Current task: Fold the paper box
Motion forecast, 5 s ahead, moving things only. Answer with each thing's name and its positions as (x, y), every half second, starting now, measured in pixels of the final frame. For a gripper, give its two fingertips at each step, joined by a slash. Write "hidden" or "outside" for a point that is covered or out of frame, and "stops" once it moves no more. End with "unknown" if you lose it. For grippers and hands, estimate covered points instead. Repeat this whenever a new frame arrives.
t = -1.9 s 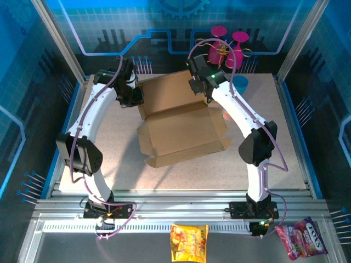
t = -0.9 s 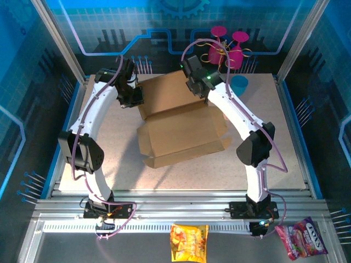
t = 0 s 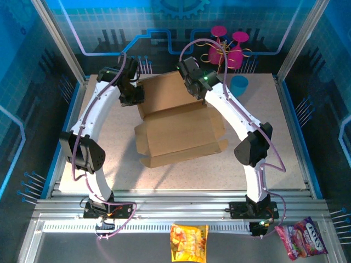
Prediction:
brown cardboard box: (177, 119) (177, 114) (177, 112) (178, 110) (178, 110) (178, 109) (178, 109) (177, 107) (176, 107) (173, 108) (170, 114)
robot's left gripper: (139, 103)/(140, 103) (137, 102)/(138, 101) (136, 103)/(136, 102) (136, 102)/(137, 102) (136, 101)/(137, 101) (137, 101)/(138, 101) (137, 101)/(137, 101) (135, 102)/(136, 102) (135, 103)/(136, 102) (135, 108)/(135, 108) (131, 129)/(141, 122)
robot's right gripper: (202, 82)/(203, 82) (192, 80)/(206, 75) (219, 85)/(232, 87) (194, 80)/(208, 76) (195, 78)/(200, 76) (197, 78)/(197, 78) (198, 68)/(213, 65) (216, 115)/(228, 119) (201, 125)/(208, 130) (201, 120)/(201, 120) (198, 123)/(198, 123)

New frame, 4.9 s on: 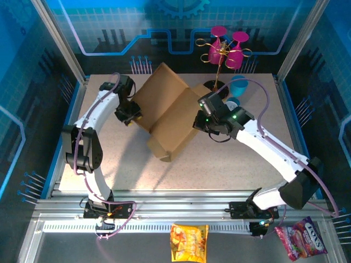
brown cardboard box: (169, 112) (171, 119) (190, 103) (182, 108) (174, 114) (169, 118) (169, 117) (170, 116) (173, 114) (175, 113) (182, 112)
robot's left gripper: (133, 123)/(138, 119) (136, 130)/(147, 119) (128, 109)/(136, 100) (124, 106)/(130, 100) (124, 98)/(128, 89) (133, 95)/(135, 84) (140, 103)/(141, 92) (146, 104)/(146, 92) (149, 102)/(148, 89) (152, 101)/(151, 91) (156, 108)/(155, 98)
robot's right gripper: (198, 124)/(199, 124) (206, 118)/(206, 118) (217, 92)/(217, 92) (190, 93)/(190, 93) (175, 96)/(175, 96) (174, 96)/(175, 95) (174, 97)/(174, 96) (173, 99)/(173, 98) (174, 94)/(174, 94) stops

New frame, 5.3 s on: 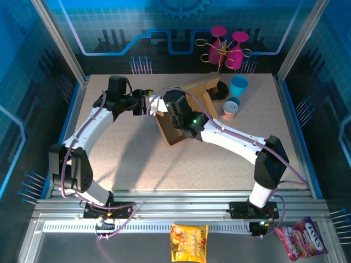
brown cardboard box: (184, 109) (182, 111) (180, 110) (179, 110) (175, 113) (171, 116) (175, 119) (175, 117) (175, 117) (175, 117) (175, 111)
robot's left gripper: (157, 107)/(156, 97) (156, 107)/(155, 96) (156, 107)/(154, 95) (156, 108)/(154, 96) (156, 103)/(156, 100) (147, 108)/(147, 107) (150, 108)/(150, 108) (150, 106)/(150, 106) (150, 106)/(150, 106) (150, 107)/(150, 107) (150, 100)/(150, 99)
robot's right gripper: (174, 90)/(174, 89) (174, 88)/(174, 87) (176, 86)/(176, 86) (175, 84)/(175, 84) (176, 89)/(176, 89) (174, 92)/(184, 76) (216, 73)/(230, 73) (209, 91)/(220, 94) (206, 100)/(216, 104) (203, 103)/(210, 107) (202, 97)/(208, 101)

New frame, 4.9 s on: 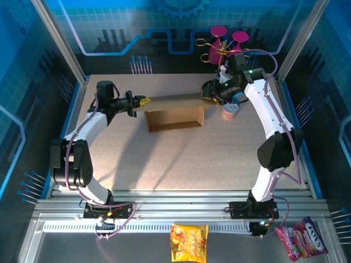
brown cardboard box: (175, 112) (173, 106) (172, 113) (171, 120) (171, 123) (172, 125) (172, 126) (171, 127) (170, 128) (169, 128) (167, 134)
robot's left gripper: (151, 101)/(151, 101) (150, 102)/(150, 102) (148, 105)/(148, 101) (146, 119)/(148, 111) (140, 126)/(144, 118) (141, 134)/(146, 128) (143, 135)/(146, 131) (143, 136)/(146, 132) (143, 137)/(145, 135) (142, 138)/(143, 138) (140, 144)/(140, 144)
robot's right gripper: (202, 98)/(209, 101) (201, 102)/(205, 105) (196, 101)/(200, 103) (193, 107)/(197, 109) (193, 109)/(197, 111) (195, 116)/(199, 117) (197, 121)/(203, 121) (196, 121)/(204, 120) (194, 124)/(199, 125) (196, 123)/(205, 125) (191, 120)/(200, 123)

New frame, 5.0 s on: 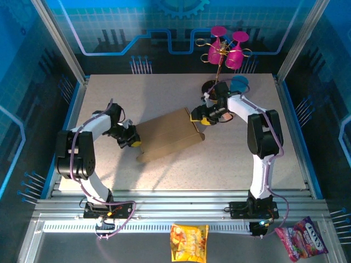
brown cardboard box: (167, 134) (167, 134) (166, 133) (166, 132) (166, 130) (166, 128) (165, 127) (165, 127) (164, 128) (161, 130) (159, 131)
robot's left gripper: (140, 144)/(140, 144) (139, 145)/(139, 145) (138, 145)/(138, 145) (123, 128)/(129, 118) (130, 133)/(133, 117) (141, 137)/(142, 121) (148, 135)/(147, 121) (148, 130)/(148, 127) (146, 138)/(145, 135) (142, 142)/(141, 137) (142, 145)/(139, 135)
robot's right gripper: (191, 120)/(200, 123) (187, 124)/(195, 129) (180, 125)/(185, 130) (184, 122)/(187, 129) (186, 115)/(188, 124) (187, 118)/(189, 127) (187, 120)/(189, 129) (189, 119)/(191, 132) (209, 105)/(215, 117) (203, 118)/(214, 114) (198, 116)/(208, 111)

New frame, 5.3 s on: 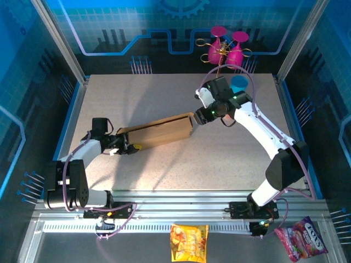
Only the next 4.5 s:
robot's right gripper: (197, 118)/(206, 113) (192, 119)/(198, 114) (194, 116)/(194, 116) (193, 115)/(195, 113) (191, 116)/(195, 113) (192, 115)/(196, 113) (192, 114)/(193, 114) (192, 116)/(192, 116) stops

